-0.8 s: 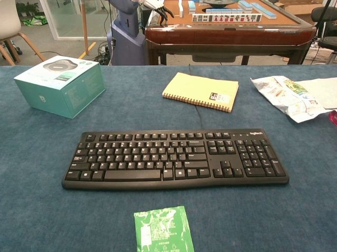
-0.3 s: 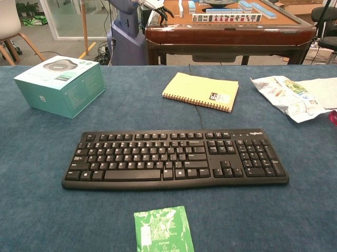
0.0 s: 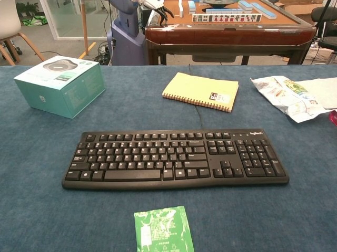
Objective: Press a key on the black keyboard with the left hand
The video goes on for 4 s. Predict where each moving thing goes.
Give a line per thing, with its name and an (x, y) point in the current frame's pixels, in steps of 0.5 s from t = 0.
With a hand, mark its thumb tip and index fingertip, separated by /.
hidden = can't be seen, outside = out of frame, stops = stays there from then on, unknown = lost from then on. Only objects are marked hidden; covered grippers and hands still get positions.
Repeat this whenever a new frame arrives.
left robot hand: outside (32, 106)/(76, 102) (73, 121)/(110, 121) (86, 126)/(119, 126) (98, 131)/(127, 132) (100, 134)/(129, 136) (97, 129)/(127, 130) (86, 103)/(117, 100) outside

